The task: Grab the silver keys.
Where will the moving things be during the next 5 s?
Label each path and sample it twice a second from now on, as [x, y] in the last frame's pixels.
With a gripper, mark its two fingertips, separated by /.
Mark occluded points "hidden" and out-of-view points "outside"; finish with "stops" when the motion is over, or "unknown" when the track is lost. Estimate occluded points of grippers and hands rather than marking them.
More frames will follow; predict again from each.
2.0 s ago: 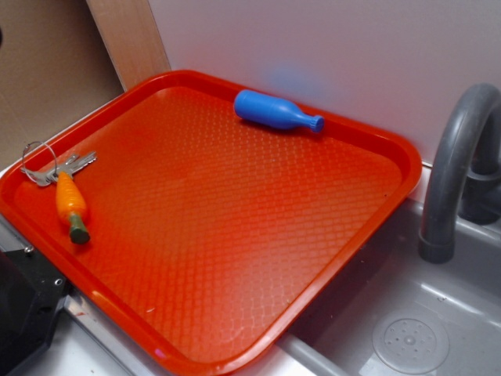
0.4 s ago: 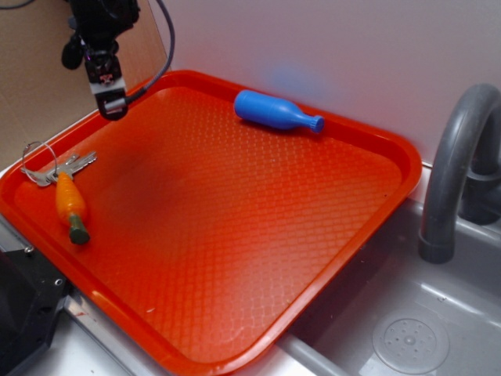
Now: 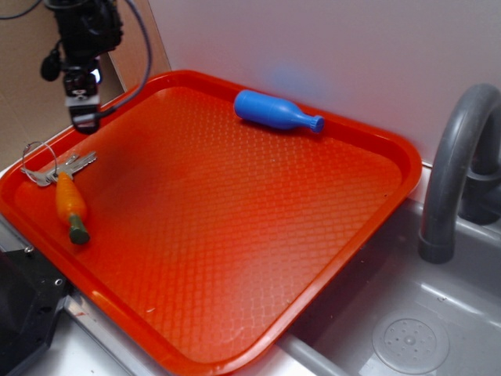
orange toy carrot: [71, 207] [71, 207] [71, 207] [88, 210] [105, 213] [93, 215] [59, 226] [72, 201] [70, 208] [68, 216] [74, 213]
robot's right gripper: [91, 84]/[93, 120] [68, 114]/[63, 150] [55, 125]/[51, 164] [69, 132]/[68, 170] [89, 136]/[88, 174] [88, 146]/[89, 174] [87, 153]/[87, 167] [60, 149]/[59, 159] [35, 131]/[33, 139] [34, 124]/[31, 138] [44, 126]/[36, 158]

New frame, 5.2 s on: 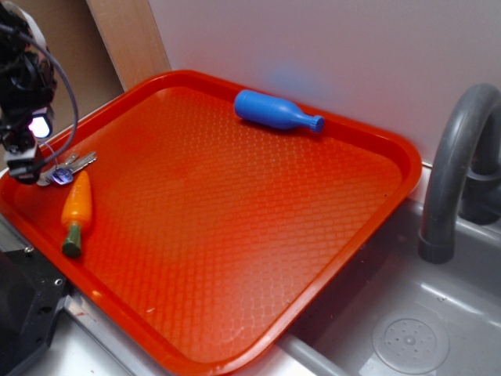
silver keys on a ring: [58, 167] [58, 167] [59, 167] [61, 166] [62, 166] [61, 165] [41, 152] [12, 119] [45, 96] [77, 94] [116, 100]
robot's right gripper: [46, 130]/[38, 166] [51, 141]/[46, 177] [52, 143]/[47, 181] [49, 152]/[48, 183] [48, 160]/[47, 175] [49, 160]/[49, 171] [7, 133]/[7, 143] outside [44, 61]/[55, 65] [74, 54]/[87, 58] [108, 67]/[122, 72]

